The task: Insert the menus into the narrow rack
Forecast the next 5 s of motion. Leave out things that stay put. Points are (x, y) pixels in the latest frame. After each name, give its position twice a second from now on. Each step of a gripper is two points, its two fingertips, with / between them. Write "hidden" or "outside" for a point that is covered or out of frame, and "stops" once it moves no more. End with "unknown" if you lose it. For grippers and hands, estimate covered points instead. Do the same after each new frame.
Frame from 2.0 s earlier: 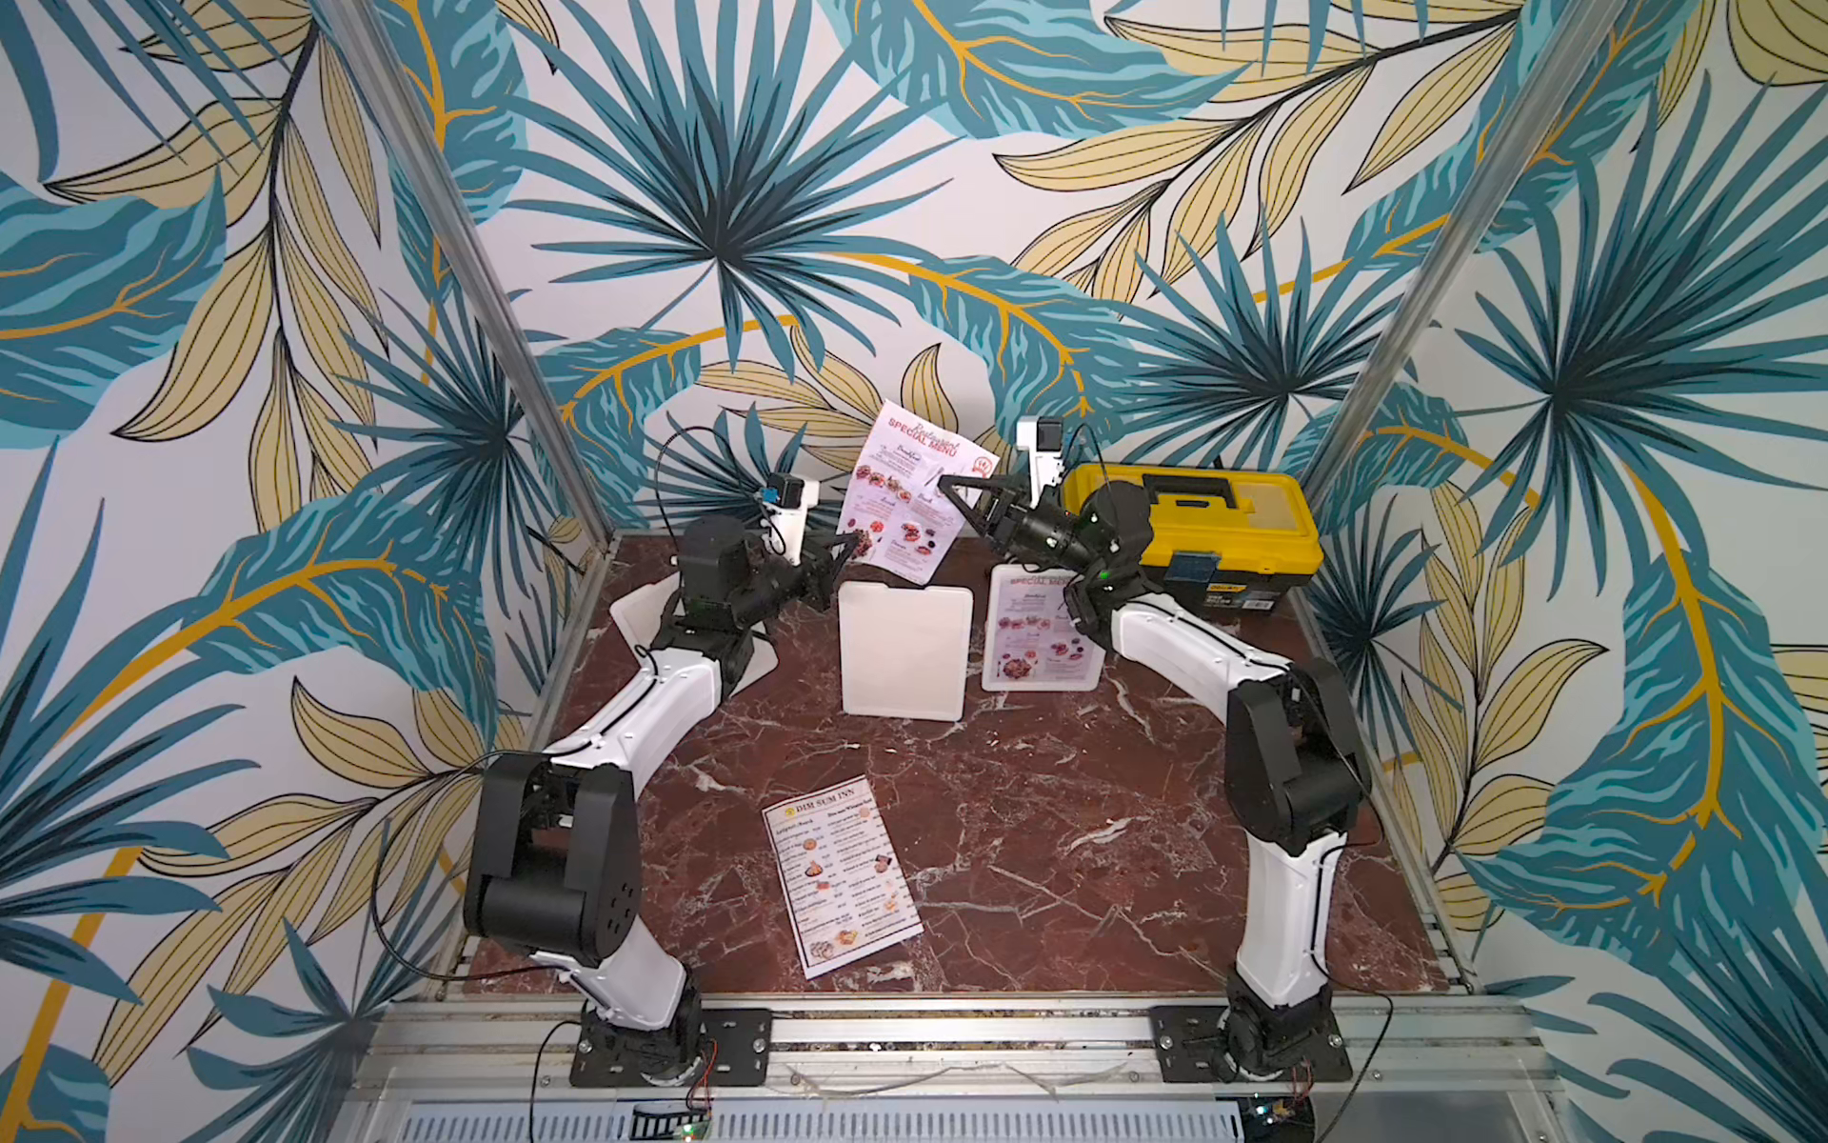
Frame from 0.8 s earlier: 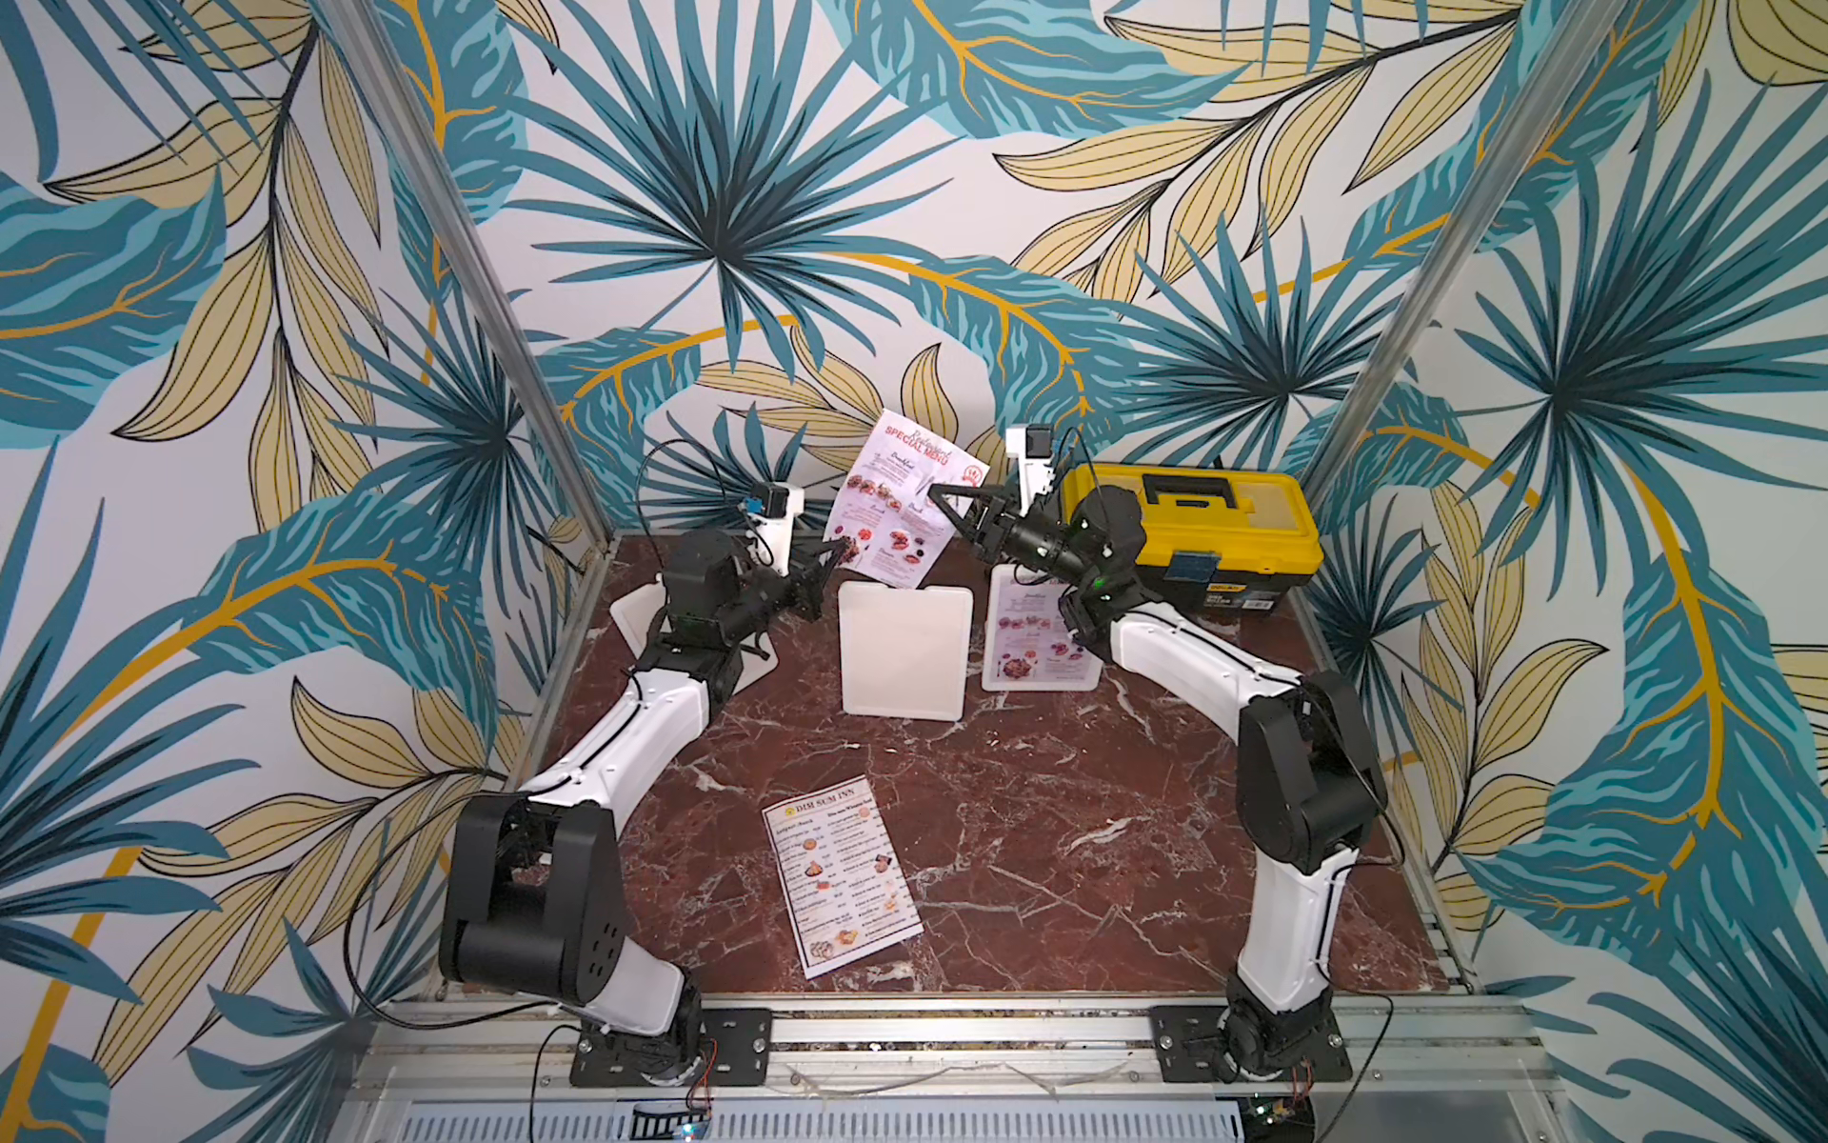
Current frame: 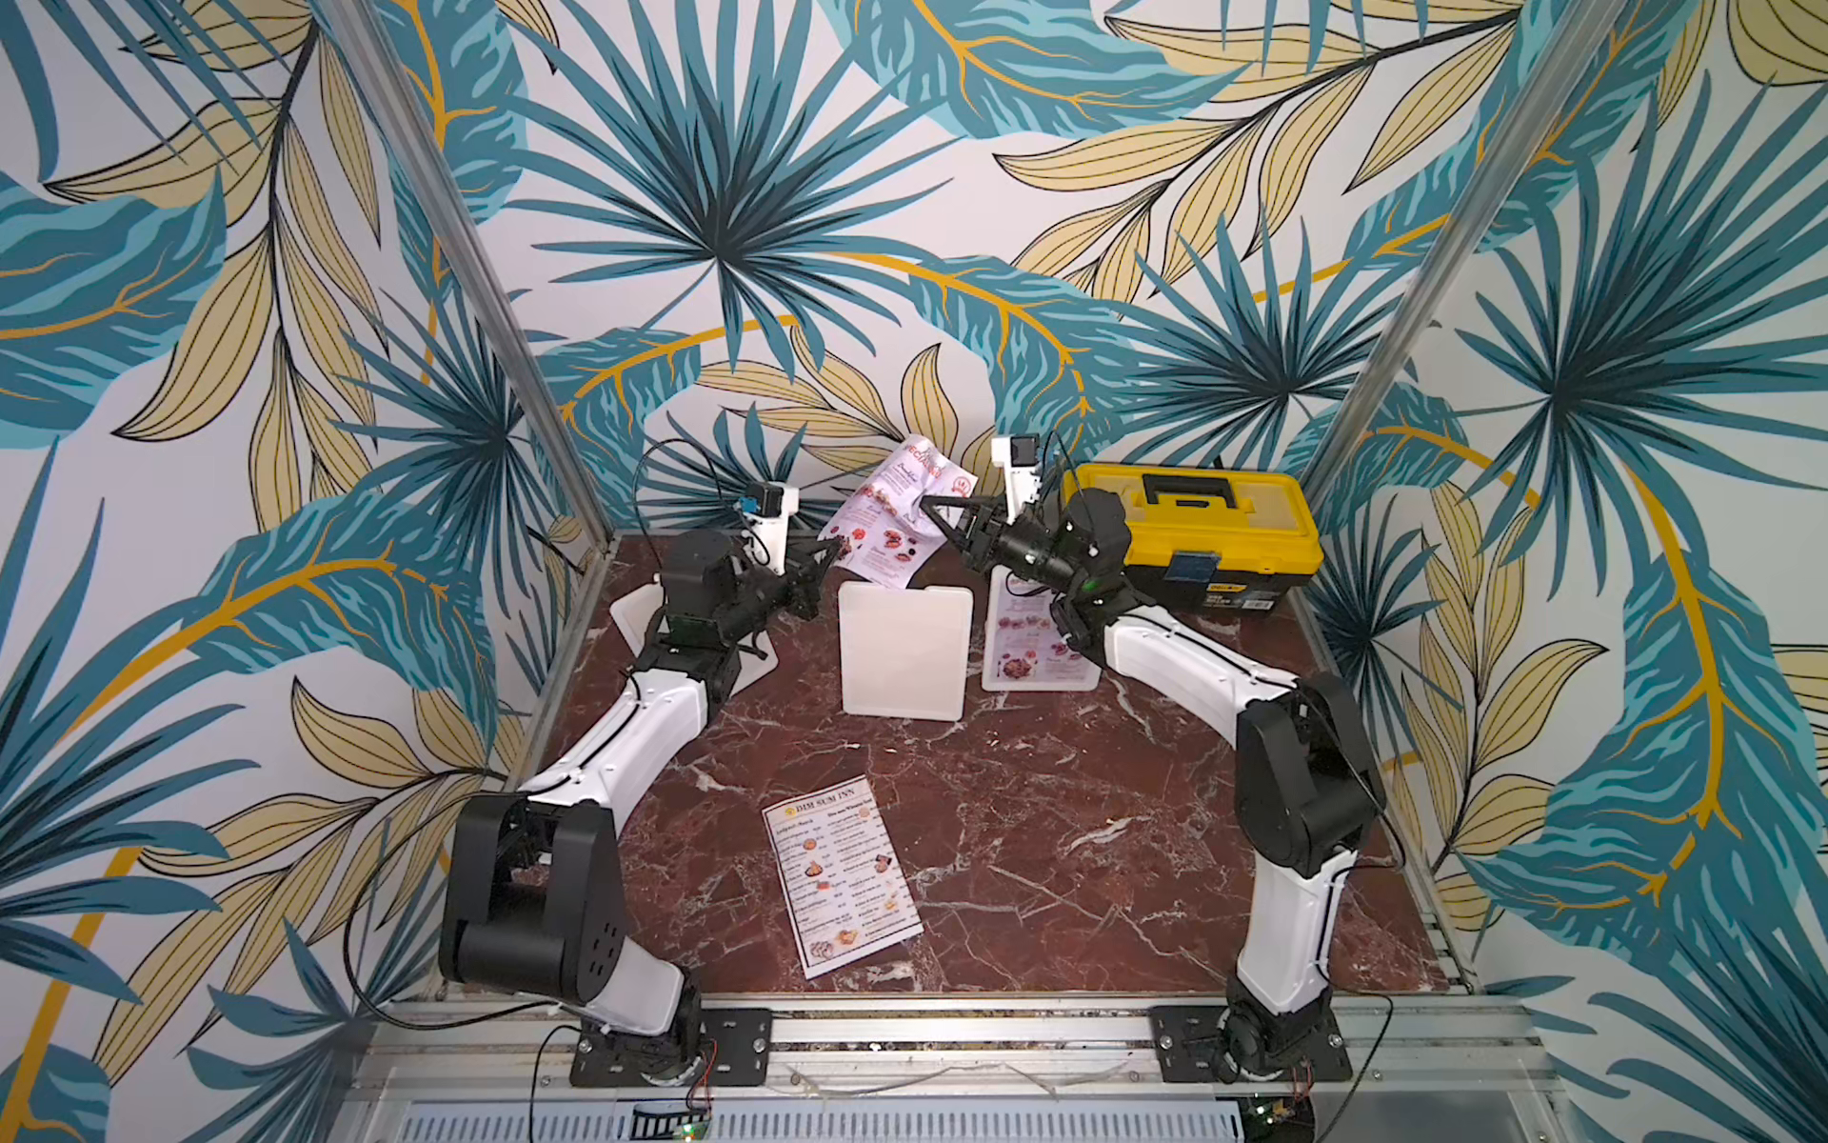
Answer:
pink menu sheet: (897, 511) (895, 515) (891, 514) (888, 519) (900, 531) (920, 534) (921, 539) (916, 561) (911, 577) stops
robot's left gripper: (836, 541)/(837, 542) (832, 542)/(833, 542) (832, 545)/(834, 546) (822, 556)/(836, 559) (811, 564)/(841, 572) (808, 579)/(838, 586) (813, 584)/(842, 592) (803, 651)/(833, 658) stops
robot's right gripper: (921, 509)/(921, 509) (919, 512)/(919, 512) (918, 516)/(918, 516) (911, 519)/(912, 519) (925, 529)/(925, 529) (947, 529)/(947, 529) (943, 522)/(943, 522) (936, 549)/(936, 549) (929, 565)/(939, 559) (932, 553)/(945, 546) (939, 546)/(939, 546)

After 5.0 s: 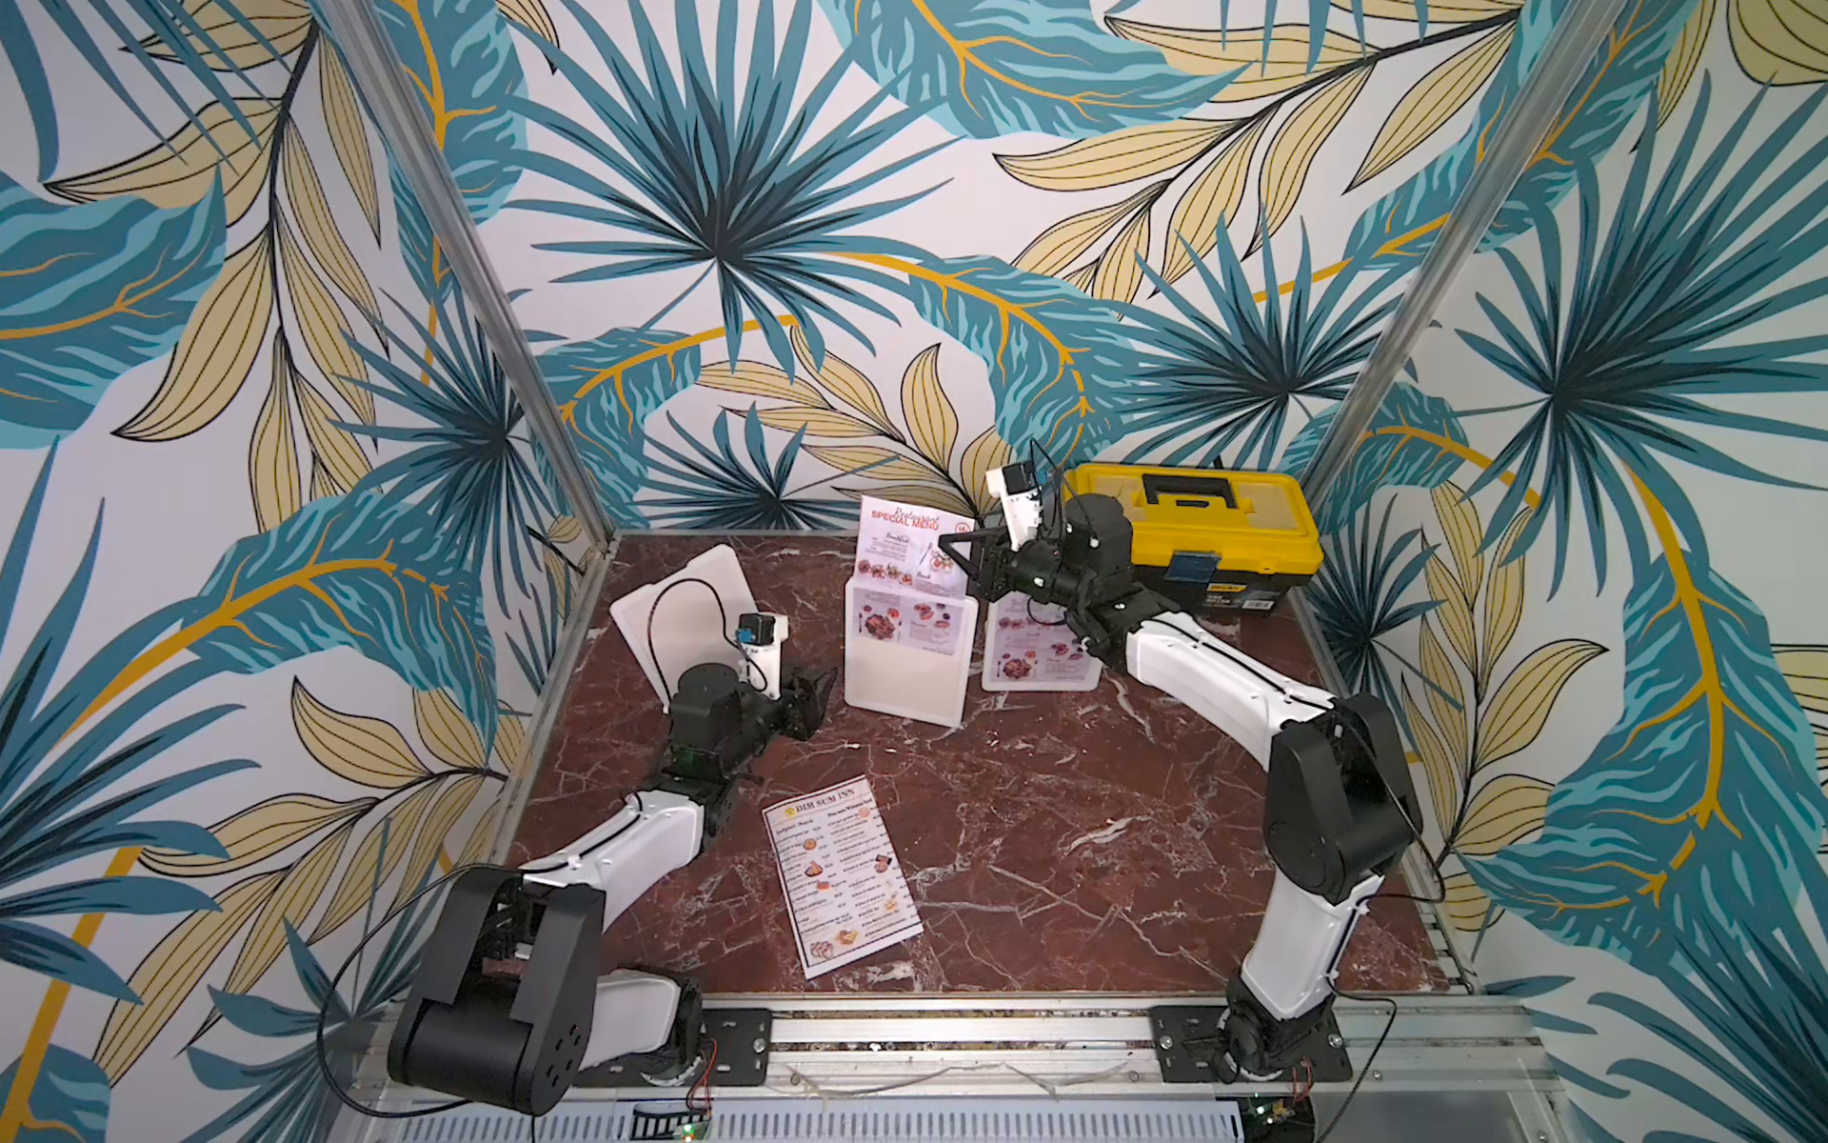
pink menu sheet: (911, 577) (911, 583) (911, 580) (911, 587) (911, 592) (911, 598) (911, 600) stops
robot's right gripper: (939, 546)/(939, 546) (934, 551)/(946, 544) (937, 545)/(938, 544) (933, 559)/(939, 555) (933, 551)/(938, 547) (935, 559)/(935, 558) (924, 565)/(939, 554) (930, 560)/(931, 559) (928, 566)/(935, 560) (933, 568)/(934, 568) (930, 584)/(939, 576)

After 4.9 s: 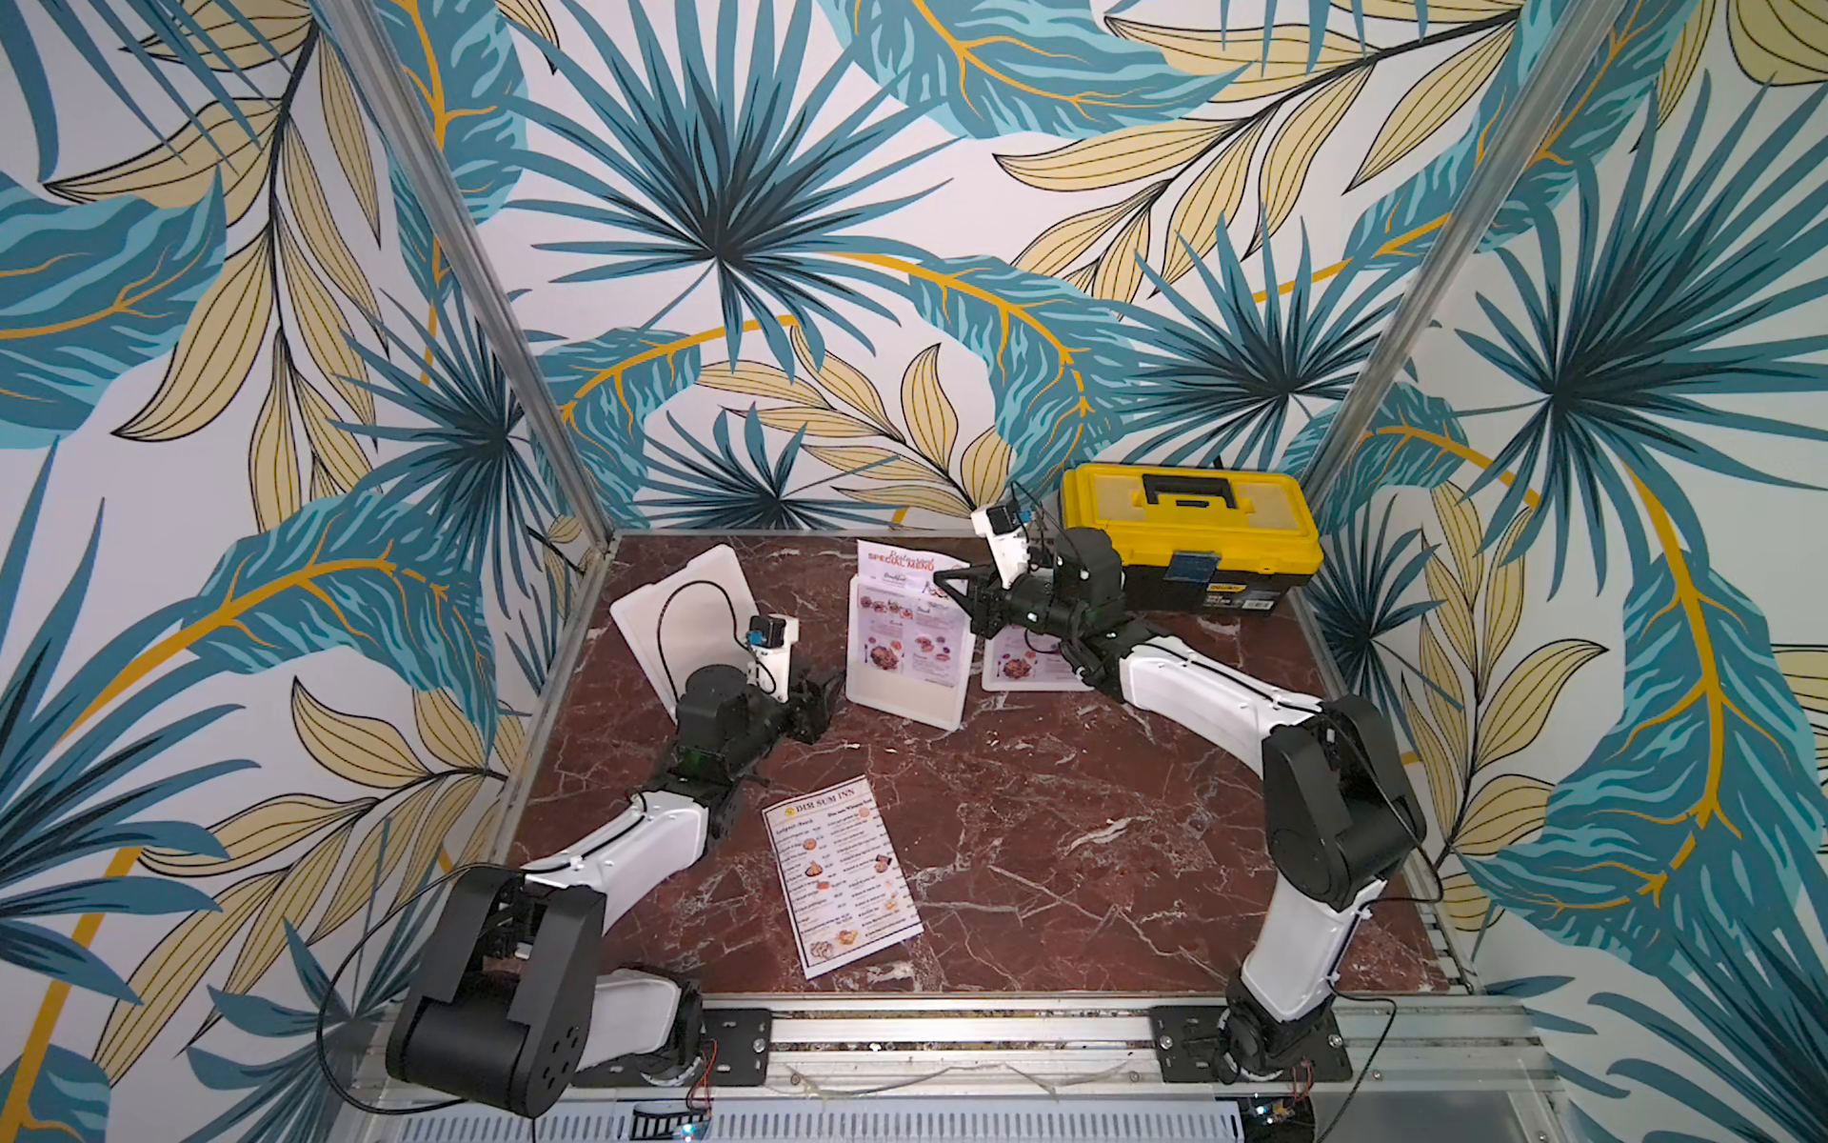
robot's right gripper: (934, 582)/(935, 580) (936, 570)/(940, 567) (938, 579)/(938, 579) (936, 579)/(943, 573) (940, 578)/(940, 578) (938, 591)/(952, 579) (935, 537)/(961, 527) (928, 562)/(957, 552) (925, 571)/(954, 561) (923, 583)/(952, 573) (943, 597)/(982, 583)

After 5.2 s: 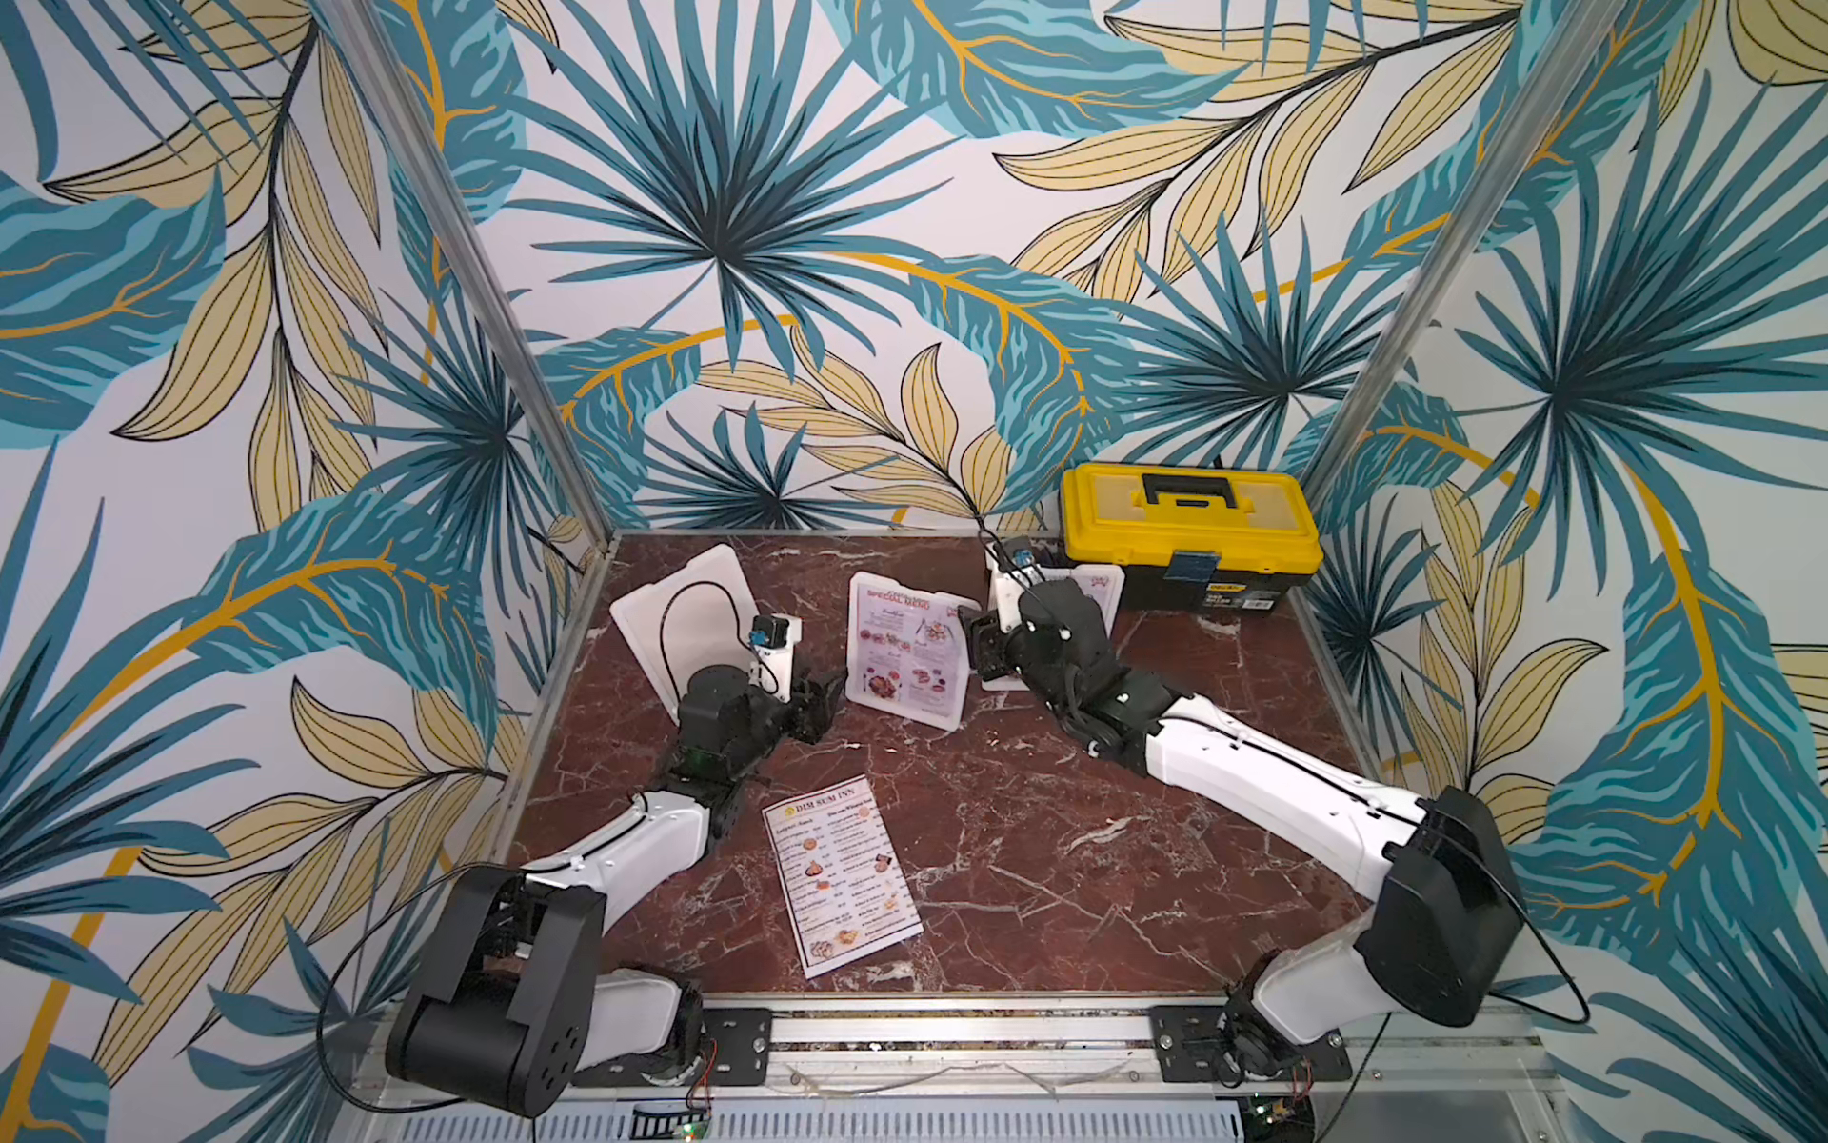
white menu holder: (697, 634) (697, 634) (697, 634) (697, 634) (697, 634) (697, 634) (697, 634) (697, 634) (698, 633) (706, 630) (754, 615)
robot's left gripper: (816, 663)/(847, 673) (809, 673)/(840, 674) (835, 685)/(861, 683) (849, 684)/(872, 678) (844, 669)/(865, 661) (839, 660)/(861, 652) (756, 669)/(791, 663) (642, 709)/(699, 678) (599, 643)/(656, 610) (642, 633)/(689, 619) (714, 619)/(740, 617)
robot's right gripper: (958, 617)/(1000, 602) (941, 700)/(976, 686) (919, 706)/(949, 695) (922, 699)/(952, 691) (923, 683)/(952, 678) (921, 679)/(951, 674) (888, 692)/(923, 675) (846, 694)/(876, 668) (920, 767)/(949, 734) (960, 801)/(990, 764) (970, 797)/(1002, 760)

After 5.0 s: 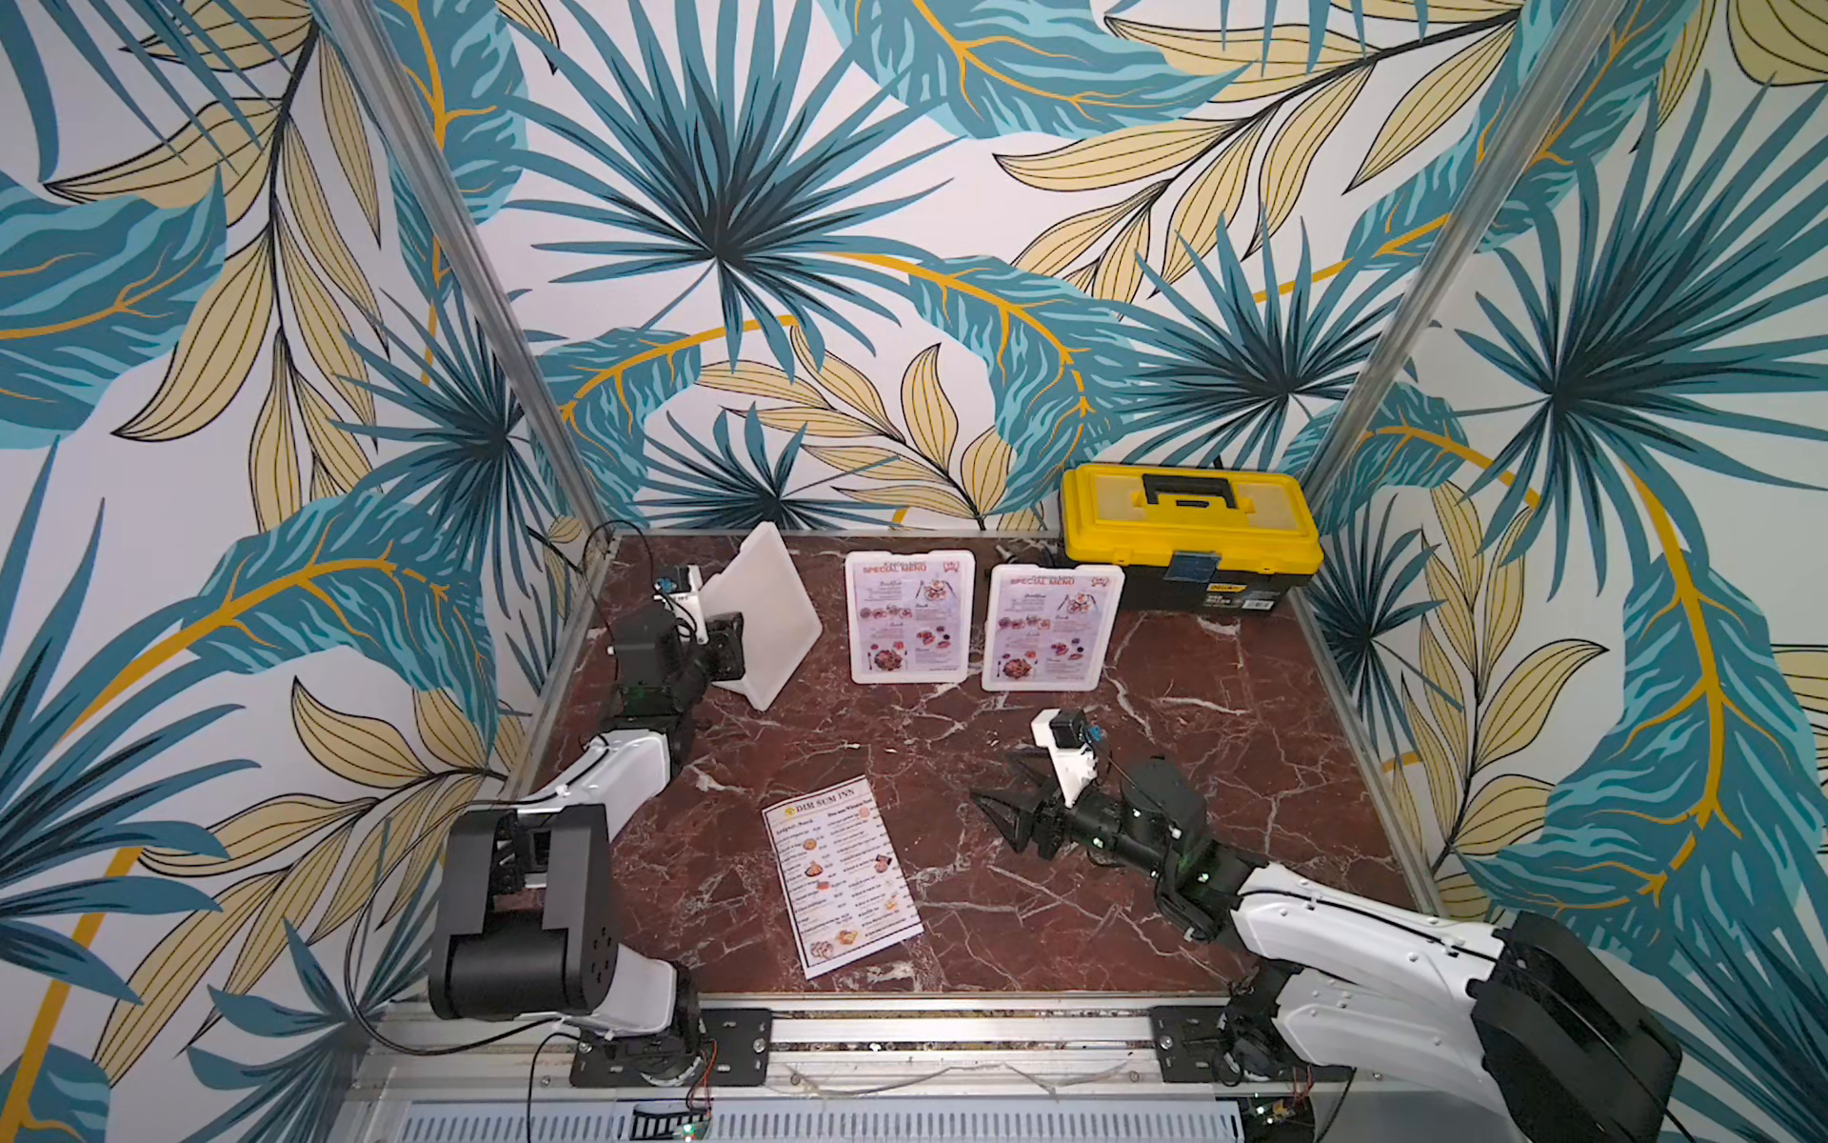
white menu holder: (757, 614) (748, 623) (762, 645) (899, 710) (1014, 764) (1018, 760) (1008, 748) stops
robot's left gripper: (715, 619)/(741, 617) (728, 631)/(736, 630) (712, 665)/(720, 666) (877, 729)/(882, 735) (978, 754)/(982, 761) (969, 726)/(977, 742) (954, 705)/(969, 727) (910, 665)/(947, 694) (782, 703)/(844, 684) (730, 765)/(798, 736) (734, 810)/(795, 771)
robot's right gripper: (970, 797)/(1002, 760) (972, 795)/(1005, 760) (984, 790)/(1018, 758) (1050, 776)/(1095, 756) (1088, 781)/(1135, 766) (1072, 784)/(1122, 771) (1060, 778)/(1110, 767) (1027, 784)/(1068, 763) (882, 835)/(917, 800) (833, 846)/(865, 815) (865, 823)/(885, 808)

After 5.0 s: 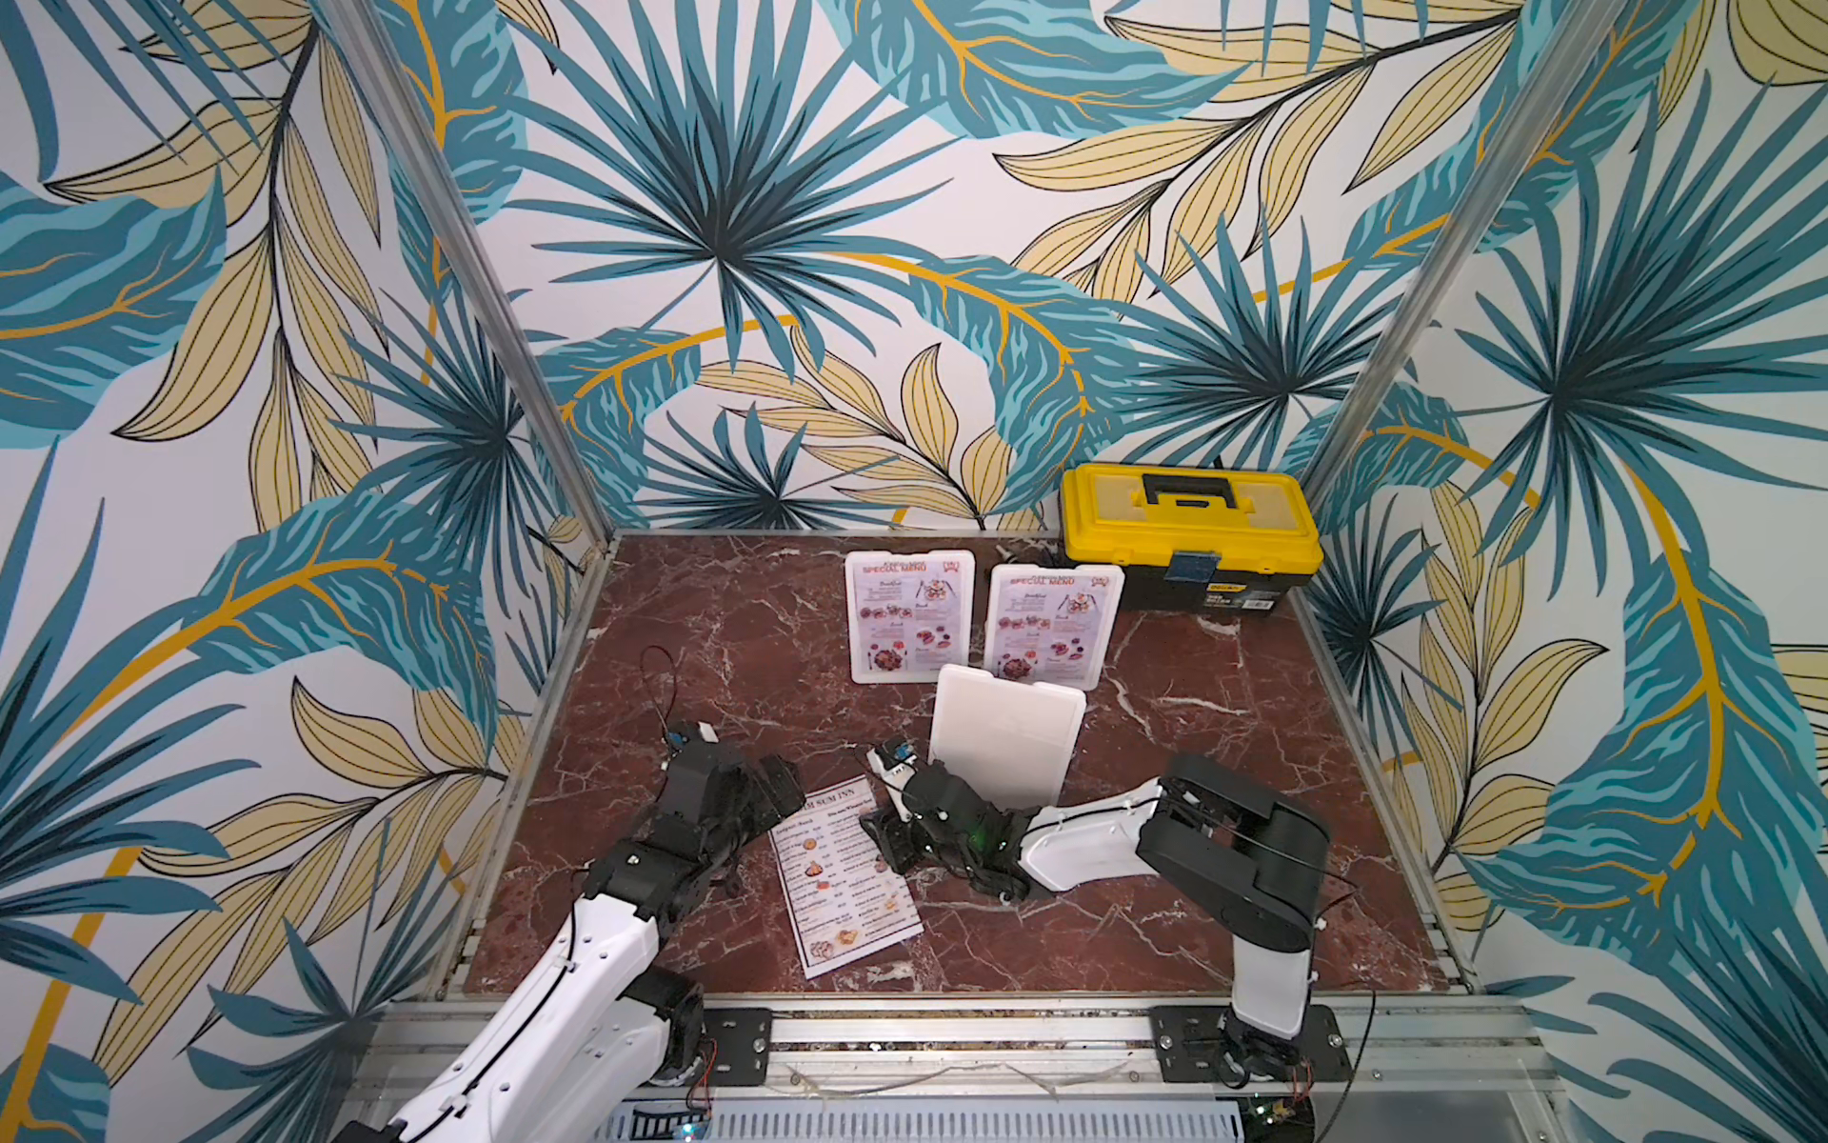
dim sum menu sheet: (843, 874) (843, 874) (853, 838) (854, 825) (849, 828) (834, 825) (835, 823) (844, 811) (852, 792) stops
robot's left gripper: (734, 810)/(795, 771) (730, 827)/(789, 784) (739, 829)/(795, 789) (769, 830)/(819, 795) (776, 813)/(821, 781) (790, 788)/(821, 769) (797, 788)/(810, 780) (812, 777)/(814, 775) (810, 737)/(812, 737) (829, 740)/(832, 740) (831, 743)/(833, 743)
robot's right gripper: (865, 823)/(885, 808) (817, 843)/(830, 831) (843, 816)/(855, 807) (847, 803)/(860, 795) (836, 804)/(848, 796) (830, 809)/(842, 801) (828, 817)/(844, 805) (849, 797)/(875, 777) (868, 783)/(906, 760) (880, 771)/(920, 744) (876, 777)/(899, 754)

